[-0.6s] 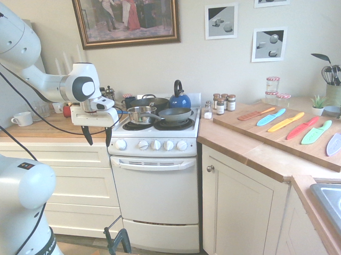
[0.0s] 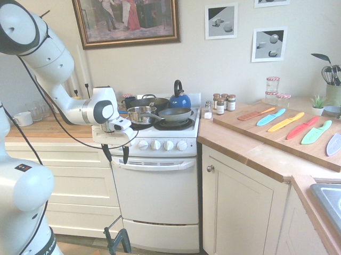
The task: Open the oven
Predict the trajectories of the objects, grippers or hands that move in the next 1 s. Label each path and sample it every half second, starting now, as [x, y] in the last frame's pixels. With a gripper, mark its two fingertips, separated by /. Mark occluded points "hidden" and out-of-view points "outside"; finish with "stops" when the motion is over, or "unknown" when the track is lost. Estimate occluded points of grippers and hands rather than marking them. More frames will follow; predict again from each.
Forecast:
robot gripper: [110, 161]/[125, 164] [128, 164]/[142, 166] [137, 164]/[151, 165]

